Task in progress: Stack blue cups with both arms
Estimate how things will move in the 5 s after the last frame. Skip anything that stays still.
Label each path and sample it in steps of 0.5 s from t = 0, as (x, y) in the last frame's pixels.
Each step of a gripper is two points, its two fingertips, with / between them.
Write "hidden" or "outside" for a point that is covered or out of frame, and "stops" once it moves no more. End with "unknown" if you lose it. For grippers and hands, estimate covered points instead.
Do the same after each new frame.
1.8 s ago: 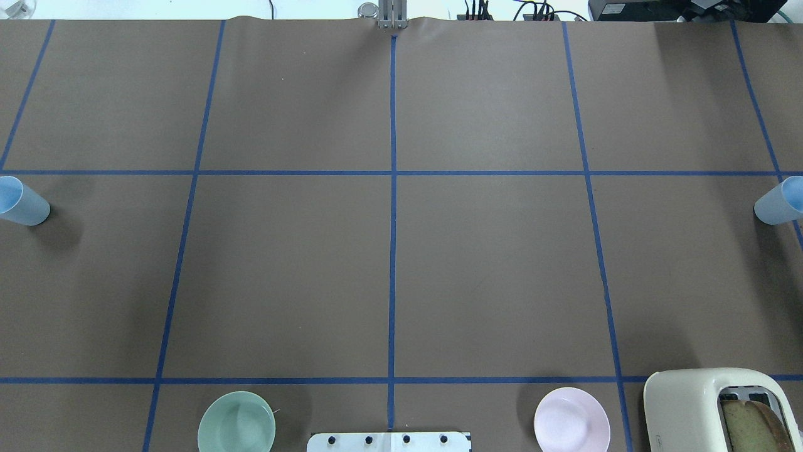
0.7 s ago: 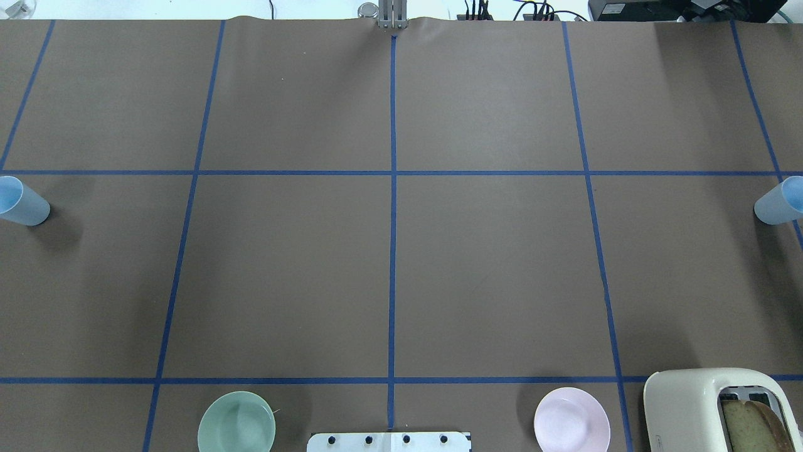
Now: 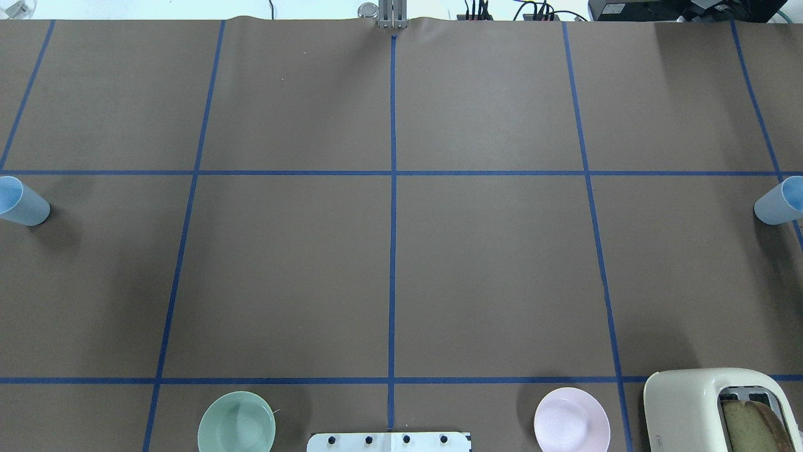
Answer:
light blue cup: (20, 201) (20, 201) (20, 201) (20, 201) (20, 201) (20, 201) (20, 201) (24, 198) (34, 189) (48, 175) (68, 163)
robot's left gripper: outside outside outside outside outside/(3, 182) outside/(5, 192) outside/(9, 196) (1, 192)/(10, 196) (22, 185)/(23, 186) (38, 170)/(40, 170) (50, 162)/(51, 163)

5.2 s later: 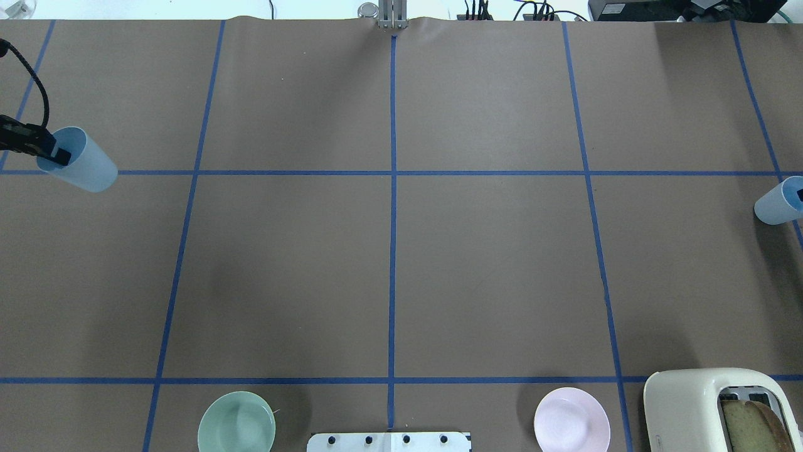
light blue cup: (78, 158) (129, 154) (166, 157) (239, 177) (326, 209) (373, 226) (379, 228) (383, 231) (389, 237) stops
light blue cup: (782, 201) (782, 201) (782, 200) (778, 173) (769, 125) (757, 76) (733, 41) (724, 36) (721, 35) (693, 38) (639, 45)
robot's left gripper: (65, 159)/(66, 159) (116, 156)/(118, 156) (159, 160)/(161, 160) (213, 168)/(214, 168) (308, 213)/(310, 213) (360, 233)/(361, 233) (361, 232)/(362, 231) (366, 236)/(367, 235) (369, 239)/(371, 239) (361, 239)/(387, 237) (317, 204)/(365, 202)
robot's right gripper: (802, 195)/outside (800, 197)/outside outside outside (795, 122)/(796, 122) (781, 59)/(783, 59) (759, 33)/(761, 33) (753, 31)/(755, 31) (752, 31)/(754, 32) (741, 27)/(743, 27) (679, 38)/(681, 38)

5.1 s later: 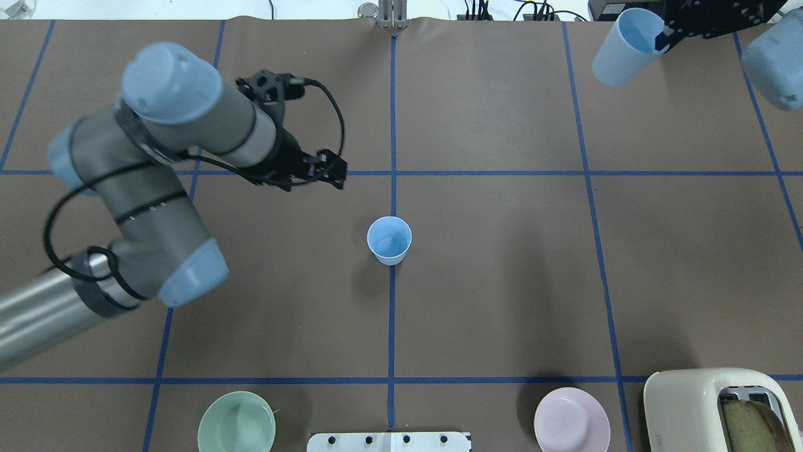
light blue cup: (630, 46) (544, 87) (441, 162) (421, 197) (403, 226) (398, 227) (393, 228) (390, 226) (387, 222) stops
robot's left gripper: (296, 188)/(343, 187) (149, 101)/(193, 103) (35, 69)/(77, 74) (3, 71)/(44, 76) outside/(38, 83) stops
robot's right gripper: (660, 45)/(661, 45) (547, 99)/(549, 100) (466, 164)/(467, 164) (433, 215)/(434, 216) (421, 241)/(423, 241) (415, 244)/(416, 245) (413, 239)/(415, 239) (416, 227)/(417, 227) (412, 221)/(413, 222) stops

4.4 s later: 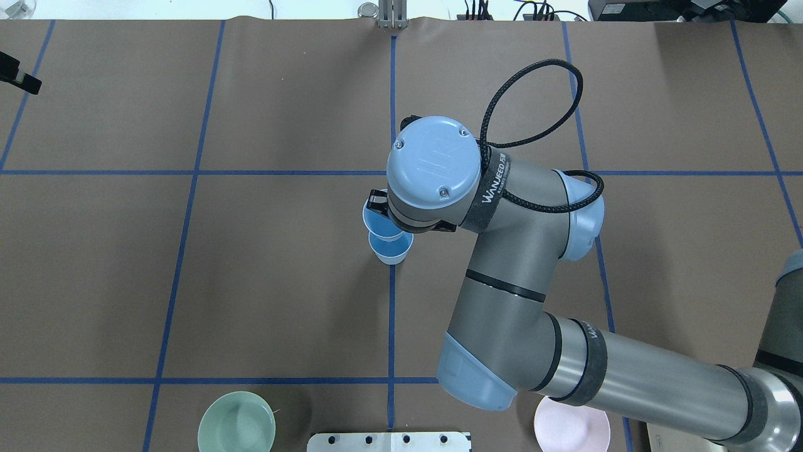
light blue cup: (385, 218) (385, 218) (385, 218) (385, 220) (390, 240) stops
robot's left gripper: outside/(37, 88) outside/(37, 89) outside/(37, 89) outside/(37, 89) outside/(38, 90) outside/(38, 90) outside/(35, 89) outside outside outside outside
robot's right gripper: (407, 220)/(409, 220) (407, 220)/(408, 220) (408, 220)/(409, 220) (408, 220)/(411, 221) (388, 216)/(428, 223) (411, 183)/(465, 191) (547, 109)/(602, 109) (699, 71)/(752, 68) outside outside outside

